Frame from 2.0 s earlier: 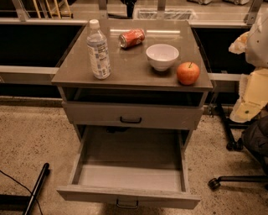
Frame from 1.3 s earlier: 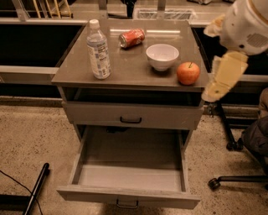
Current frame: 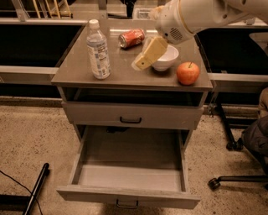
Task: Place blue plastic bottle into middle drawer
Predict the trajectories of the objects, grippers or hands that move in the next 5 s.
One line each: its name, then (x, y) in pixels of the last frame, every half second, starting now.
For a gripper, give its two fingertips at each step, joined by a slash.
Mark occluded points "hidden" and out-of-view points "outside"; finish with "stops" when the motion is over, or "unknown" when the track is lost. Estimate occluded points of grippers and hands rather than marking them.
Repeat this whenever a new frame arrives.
clear plastic bottle with blue label: (98, 52) (98, 52) (98, 52) (98, 52) (98, 52) (96, 50) (96, 47) (102, 52) (108, 57) (109, 63) (111, 69)
robot gripper: (134, 67)/(149, 15) (111, 69)/(131, 25) (93, 76)/(117, 39) (89, 70)/(112, 39) (86, 58)/(102, 40) (85, 56)/(96, 41) (85, 53)/(95, 38) (91, 60)/(101, 42) (97, 67)/(107, 47) (100, 75)/(107, 52) (103, 83)/(108, 57)

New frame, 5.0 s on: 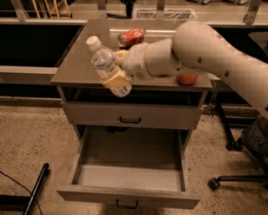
clear plastic bottle with blue label: (111, 69) (112, 90) (113, 112) (114, 116) (116, 125) (118, 136) (118, 141) (112, 143) (109, 148) (108, 152) (108, 155)
robot gripper: (103, 83)/(108, 57) (102, 101)/(110, 79) (102, 119)/(112, 102) (103, 122)/(114, 106) (105, 131)/(116, 115) (108, 141)/(118, 126) (108, 146)/(118, 131) (104, 150)/(111, 134) (102, 155)/(107, 138) (101, 160)/(106, 142) (101, 163)/(107, 145)

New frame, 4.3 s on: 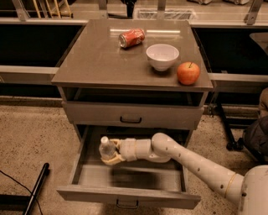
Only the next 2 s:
clear plastic bottle with blue label: (108, 151) (108, 154) (108, 157) (109, 159) (110, 160)
robot gripper: (101, 159)/(106, 142) (101, 162)/(106, 144) (101, 164)/(107, 147) (102, 170)/(108, 147) (105, 181)/(111, 141)

